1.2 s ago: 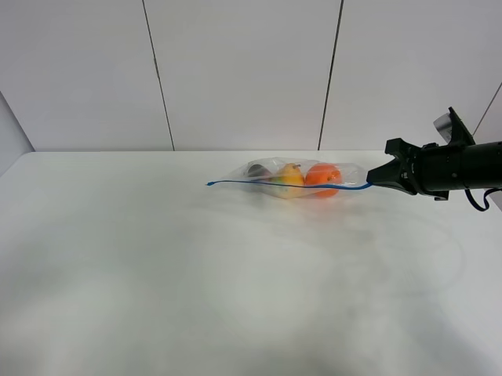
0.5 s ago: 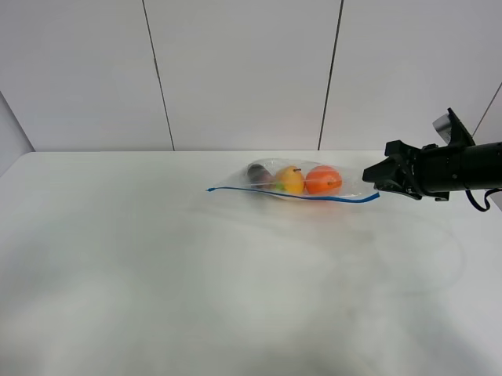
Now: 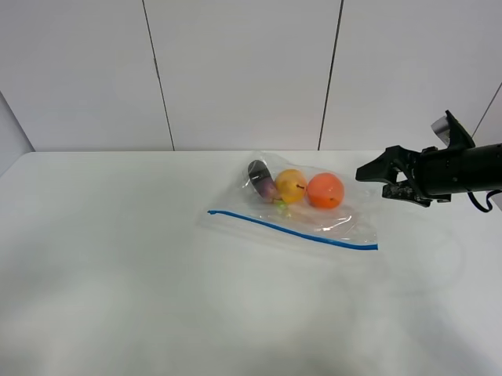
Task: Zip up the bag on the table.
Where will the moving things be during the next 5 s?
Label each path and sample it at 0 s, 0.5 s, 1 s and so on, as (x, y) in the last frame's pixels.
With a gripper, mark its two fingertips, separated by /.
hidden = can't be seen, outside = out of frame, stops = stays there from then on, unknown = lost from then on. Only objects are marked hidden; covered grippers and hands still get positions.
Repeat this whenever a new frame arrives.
clear zip bag with blue seal containing produce: (295, 204) (293, 213) stops
black robot gripper: (356, 178)/(383, 195) (374, 203)/(378, 205) (402, 211)/(406, 201) (402, 208)/(403, 195) (414, 205)/(412, 189) (427, 182)/(427, 165) outside outside outside outside outside

